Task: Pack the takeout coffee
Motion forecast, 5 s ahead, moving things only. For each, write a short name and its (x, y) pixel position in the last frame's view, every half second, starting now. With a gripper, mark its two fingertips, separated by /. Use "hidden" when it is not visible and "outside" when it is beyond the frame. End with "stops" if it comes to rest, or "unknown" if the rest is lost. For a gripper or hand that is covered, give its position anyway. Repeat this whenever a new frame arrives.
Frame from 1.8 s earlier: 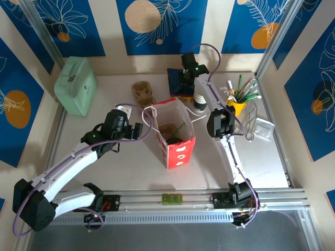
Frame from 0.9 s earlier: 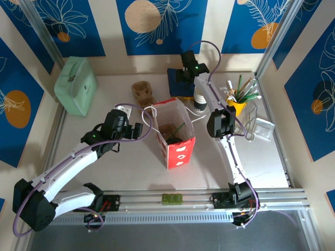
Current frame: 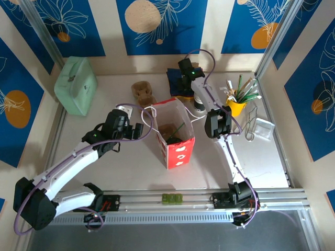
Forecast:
dark blue napkin: (184, 83) (184, 82) (186, 76) (187, 66) (184, 55) (172, 84) (165, 106) (167, 118) (171, 125) (172, 128) (172, 129)
robot's left gripper: (119, 120)/(138, 125) (119, 120)/(138, 125) (119, 120)/(138, 124) (119, 119)/(139, 124) (118, 116)/(138, 120) (118, 113)/(138, 117) (119, 113)/(139, 117) (119, 113)/(139, 117) stops
robot's right gripper: (182, 87)/(189, 87) (183, 87)/(186, 87) (185, 78)/(185, 78) (186, 67)/(186, 67) (188, 51)/(188, 51) (177, 72)/(178, 72) (167, 111)/(167, 111) (169, 120)/(169, 120) (172, 126)/(173, 126) (173, 129)/(173, 129) (171, 131)/(174, 130)

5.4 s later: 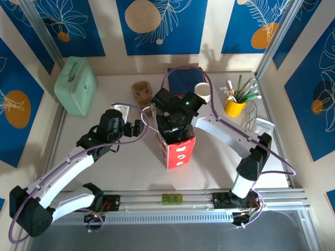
robot's right gripper: (167, 126)/(174, 124) (168, 124)/(173, 122) (171, 133)/(175, 131) (168, 132)/(172, 131) (167, 106)/(174, 104) (173, 76)/(183, 73) (180, 68)/(191, 66) (176, 73)/(187, 72) (175, 76)/(186, 75) (178, 80)/(189, 79) (180, 82)/(191, 81)

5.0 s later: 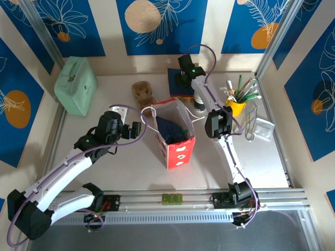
dark blue napkin: (185, 82) (185, 82) (184, 82) (184, 74) (183, 66) (180, 46) (176, 72) (171, 111) (170, 119) (173, 125) (174, 128)
robot's right gripper: (180, 82)/(191, 81) (180, 86)/(191, 85) (182, 86)/(187, 86) (183, 82)/(185, 82) (185, 69)/(185, 69) (184, 49)/(184, 49) (179, 72)/(179, 72) (175, 112)/(176, 112) (173, 122)/(174, 122) (175, 128)/(175, 128) (176, 133)/(177, 133)

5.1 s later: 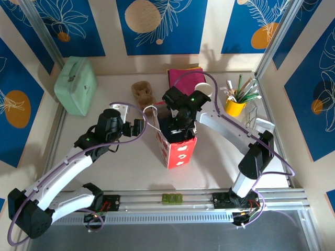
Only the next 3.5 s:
robot's left gripper: (120, 116)/(140, 120) (119, 115)/(139, 118) (109, 107)/(130, 109) (92, 110)/(113, 108) (91, 125)/(110, 123) (92, 123)/(110, 122) (95, 121)/(114, 120) (95, 121)/(114, 120)
robot's right gripper: (175, 131)/(176, 131) (167, 111)/(175, 110) (187, 99)/(201, 97) (224, 110)/(245, 116) (230, 125)/(248, 132) (214, 120)/(232, 121) (214, 116)/(231, 117) (213, 116)/(230, 116)

